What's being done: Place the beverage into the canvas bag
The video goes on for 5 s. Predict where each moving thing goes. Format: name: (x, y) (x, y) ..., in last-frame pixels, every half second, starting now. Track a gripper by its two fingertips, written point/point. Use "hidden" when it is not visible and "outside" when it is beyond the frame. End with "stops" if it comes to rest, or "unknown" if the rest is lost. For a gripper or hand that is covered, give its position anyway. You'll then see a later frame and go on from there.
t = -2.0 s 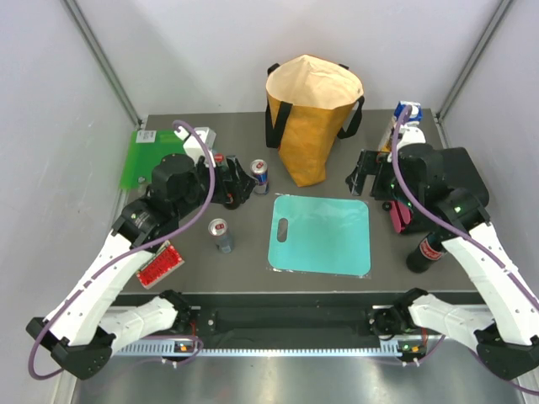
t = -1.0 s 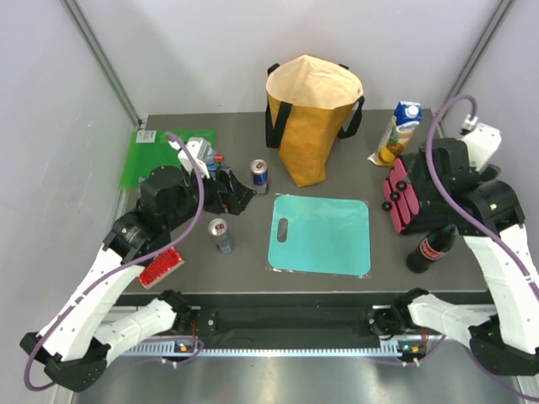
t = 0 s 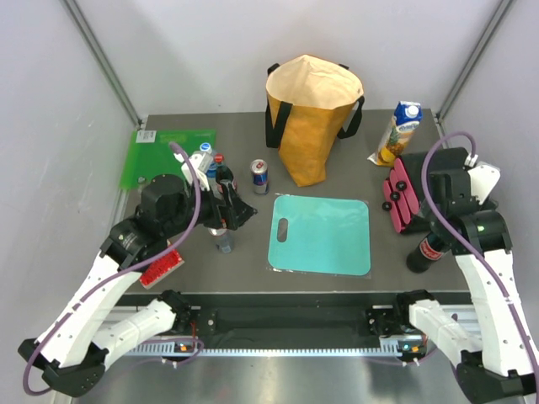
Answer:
large cola bottle: (430, 250) (426, 247) (417, 239) (400, 237) (394, 236) (393, 236) (393, 236) (393, 236) (392, 237) (392, 236) (386, 179)
robot's left gripper: (231, 206)/(256, 209) (234, 207)/(259, 211) (235, 203)/(261, 206) (234, 198)/(261, 201) (233, 196)/(260, 199) (230, 193)/(257, 197) (230, 193)/(257, 198) (229, 193)/(256, 198) (227, 195)/(255, 202) (228, 194)/(255, 200) (231, 189)/(259, 195)
robot's right gripper: (437, 211)/(467, 225) (449, 213)/(459, 217) (434, 208)/(444, 210) (410, 205)/(419, 205) (403, 197)/(423, 198) (395, 202)/(418, 203) (395, 205)/(415, 208) (396, 204)/(414, 208) (396, 204)/(412, 208) (402, 205)/(412, 206) (396, 140)/(406, 140)

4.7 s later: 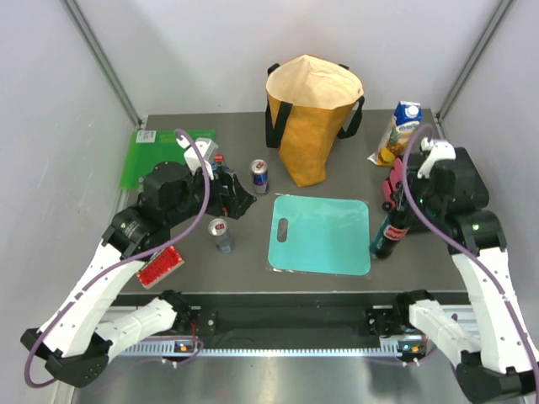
large cola bottle: (393, 229) (378, 132) (360, 74) (338, 76) (317, 98) (305, 106) stops
robot's left gripper: (228, 190)/(255, 197) (233, 187)/(261, 192) (235, 178)/(263, 183) (239, 180)/(267, 184) (238, 182)/(265, 187) (233, 177)/(262, 184) (231, 176)/(261, 183) (231, 176)/(260, 182) (227, 177)/(257, 182) (218, 179)/(248, 184) (220, 185)/(249, 188)
robot's right gripper: (398, 193)/(408, 193) (396, 79)/(407, 79) (375, 4)/(385, 5) (347, 20)/(355, 19) (292, 69)/(298, 65) (288, 83)/(294, 79) (289, 82)/(295, 78) (288, 79)/(299, 71) (294, 54)/(311, 43) (332, 70)/(356, 70) (354, 129)/(388, 132)

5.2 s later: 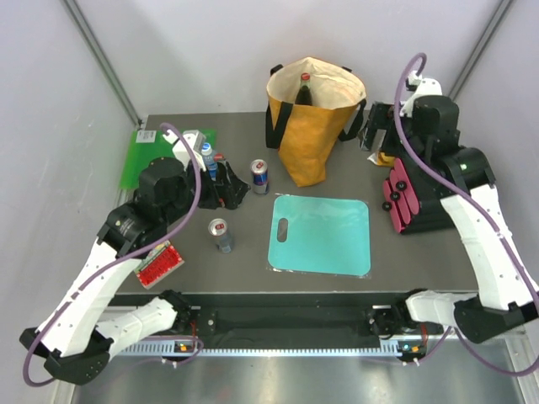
pineapple juice carton: (398, 135) (398, 135) (398, 135) (398, 135) (398, 135) (398, 135) (397, 135) (396, 135) (397, 124) (396, 93) (368, 69)
robot's right gripper: (360, 134)/(395, 137) (384, 117)/(417, 125) (409, 98)/(441, 104) (401, 102)/(432, 105) (396, 110)/(424, 111) (389, 114)/(414, 114) (391, 115)/(413, 115) (393, 113)/(409, 114) (391, 108)/(408, 108) (405, 68)/(424, 68) (377, 33)/(397, 29)

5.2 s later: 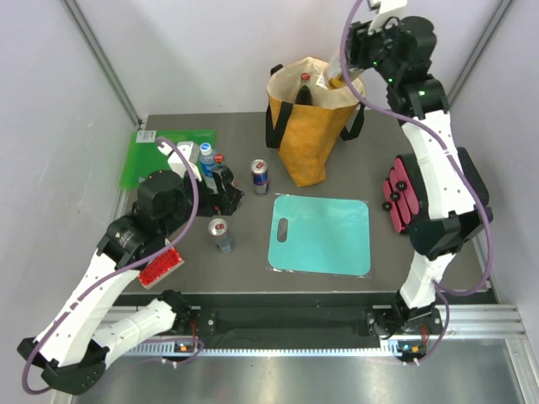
pineapple juice carton: (344, 68) (336, 88) (325, 100) (320, 108) hidden (318, 114) (318, 114) (318, 114) (318, 114) (318, 114) hidden
robot's left gripper: (213, 191)/(242, 192) (214, 192)/(243, 193) (215, 192)/(244, 193) (217, 192)/(246, 193) (219, 192)/(248, 193) (220, 194)/(249, 194) (215, 192)/(245, 192) (209, 175)/(241, 175) (182, 173)/(210, 163) (186, 178)/(213, 170) (206, 167)/(230, 164)
robot's right gripper: (345, 41)/(365, 34) (328, 63)/(346, 55) (312, 92)/(326, 85) (311, 99)/(324, 91) (308, 102)/(321, 94) (307, 70)/(327, 59) (335, 48)/(359, 43) (344, 96)/(367, 96) (288, 123)/(309, 116) (262, 139)/(282, 130) (282, 127)/(304, 120)

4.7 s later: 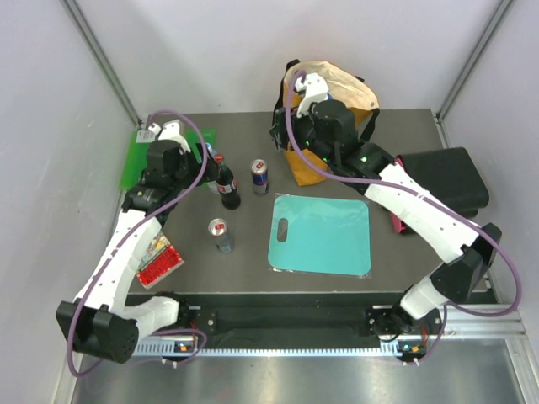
small cola bottle: (226, 183) (226, 183) (226, 183) (226, 183) (224, 188) (225, 176) (233, 137) (246, 104) (261, 87) (275, 79) (281, 91)
yellow canvas bag: (322, 120) (322, 120) (322, 120) (322, 120) (322, 120) (322, 120) (322, 120) (319, 120) (312, 121) (305, 122) (293, 126)
robot's left gripper: (193, 172)/(218, 166) (211, 163)/(233, 162) (213, 165)/(232, 164) (217, 162)/(227, 162) (215, 167)/(226, 167) (215, 154)/(225, 155) (213, 108)/(224, 108) (227, 63)/(238, 61) (234, 44)/(244, 41) (241, 25)/(250, 20) (261, 52)/(270, 49)
robot's right gripper: (272, 131)/(293, 123) (288, 133)/(311, 126) (306, 132)/(328, 125) (315, 129)/(336, 125) (361, 97)/(379, 102) (378, 92)/(392, 100) (370, 106)/(383, 114) (367, 110)/(367, 111) (349, 108)/(349, 108) (339, 106)/(340, 106) (327, 106)/(327, 106)

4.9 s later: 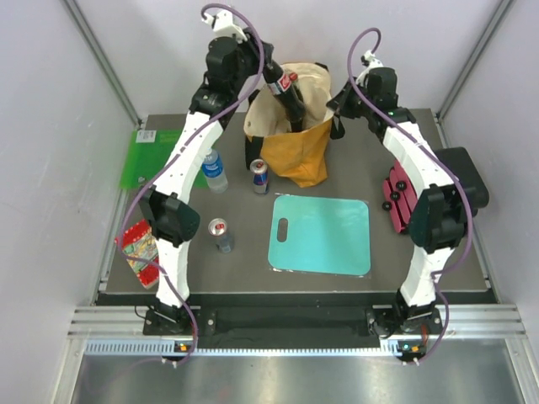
large cola bottle: (296, 107) (292, 115) (288, 134) (288, 144) (294, 149) (296, 151) stops
pineapple juice carton: hidden (303, 140) (306, 141) (309, 141) (312, 141) stops
small cola bottle: (282, 88) (274, 106) (270, 120) (271, 129) (276, 137) (277, 142) (278, 146) (278, 147) (278, 147) (278, 146) (280, 141)
yellow canvas bag: (293, 125) (291, 130) (295, 138) (300, 144) (304, 145) stops
robot's left gripper: (260, 48)/(269, 45) (263, 69)/(273, 68) (265, 76)/(275, 77) (270, 97)/(279, 98) (276, 106)/(285, 109) (284, 108)/(298, 113) (281, 106)/(297, 110) (237, 103)/(252, 103) (245, 140)/(259, 139) (249, 159)/(259, 158) (262, 150)/(262, 150)
robot's right gripper: (329, 105)/(329, 105) (327, 110)/(328, 110) (334, 110)/(335, 110) (331, 112)/(331, 112) (331, 107)/(331, 107) (331, 107)/(331, 107) (331, 107)/(331, 107) (330, 107)/(331, 107) (330, 107)/(331, 107) (329, 106)/(331, 108) (329, 121)/(338, 124)

